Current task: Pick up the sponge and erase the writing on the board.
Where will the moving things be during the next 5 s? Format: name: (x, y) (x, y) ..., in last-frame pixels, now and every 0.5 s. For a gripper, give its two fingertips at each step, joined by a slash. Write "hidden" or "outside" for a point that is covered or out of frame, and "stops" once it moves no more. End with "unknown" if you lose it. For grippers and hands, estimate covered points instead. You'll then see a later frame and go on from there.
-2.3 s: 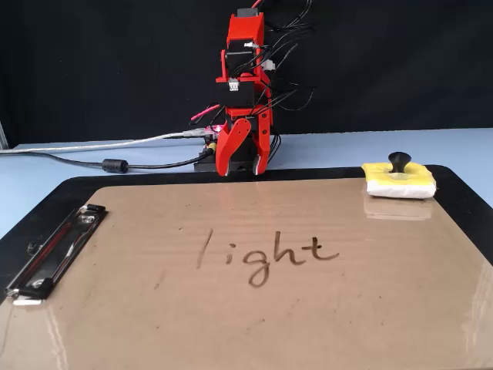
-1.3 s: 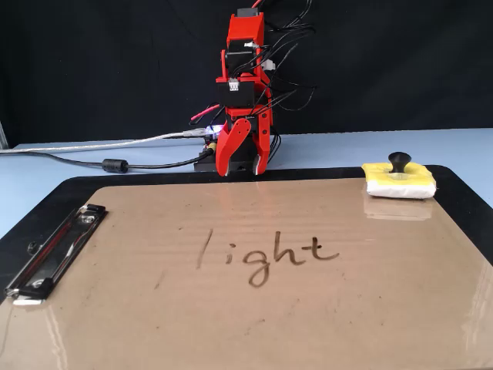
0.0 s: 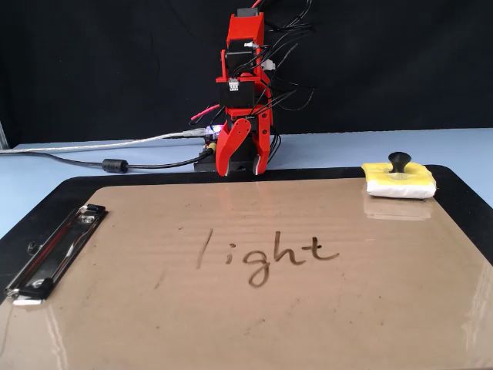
yellow and white sponge with black knob: (400, 179) (400, 179) (400, 179) (400, 179) (400, 179) (400, 180) (399, 180) (388, 177) (321, 186) (239, 205) (228, 203)
red robot gripper: (223, 175)/(257, 173) (319, 142)/(356, 129) (375, 155)/(401, 139) (403, 161)/(422, 144) (406, 173)/(422, 156) (405, 180)/(417, 164) (404, 179)/(413, 164) (390, 175)/(401, 163) (315, 184)/(335, 180) (228, 203)/(254, 205) (216, 203)/(239, 206)

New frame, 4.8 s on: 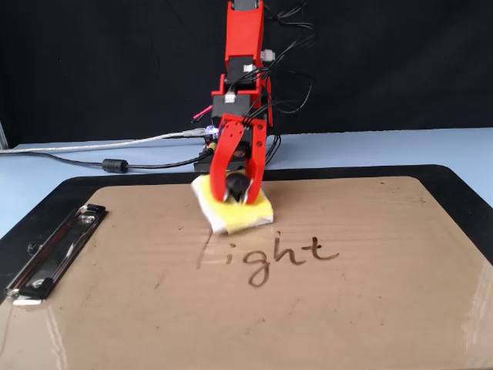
yellow and white sponge with black knob: (233, 203) (219, 204) (200, 239) (191, 234) (234, 220) (237, 211) (236, 232) (246, 257) (275, 238) (269, 224) (260, 228)
red robot gripper: (221, 200)/(247, 203) (207, 207)/(226, 211) (183, 242)/(204, 247) (171, 240)/(192, 244) (223, 226)/(243, 228) (225, 215)/(243, 218) (223, 237)/(243, 239) (233, 265)/(254, 266) (269, 245)/(290, 244) (264, 231)/(283, 230) (255, 236)/(274, 236)

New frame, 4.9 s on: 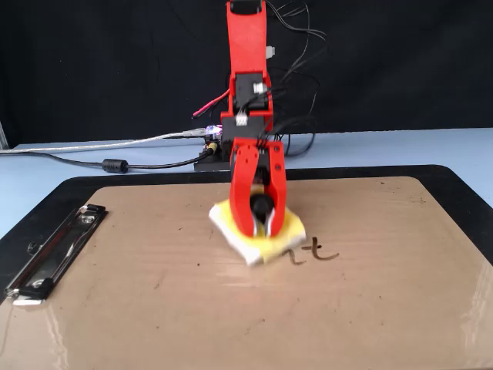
yellow and white sponge with black knob: (258, 228) (270, 229) (282, 231) (280, 214) (297, 217) (305, 214) (343, 188) (384, 169) (404, 178) (408, 184) (407, 183)
red robot gripper: (252, 236)/(271, 236) (267, 237)/(286, 236) (282, 238)/(301, 237) (277, 217)/(296, 216) (300, 223)/(319, 220) (311, 221)/(330, 217) (356, 191)/(372, 184) (402, 171)/(414, 162) (423, 181)/(433, 171) (422, 179)/(439, 163) (342, 143)/(373, 132)

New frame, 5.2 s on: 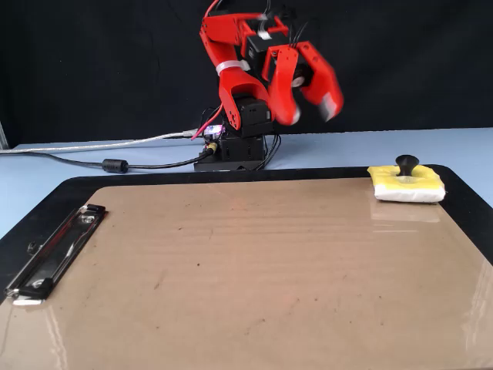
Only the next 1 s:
red robot gripper: (291, 123)/(330, 118) (254, 152)/(291, 148) (225, 174)/(260, 173)

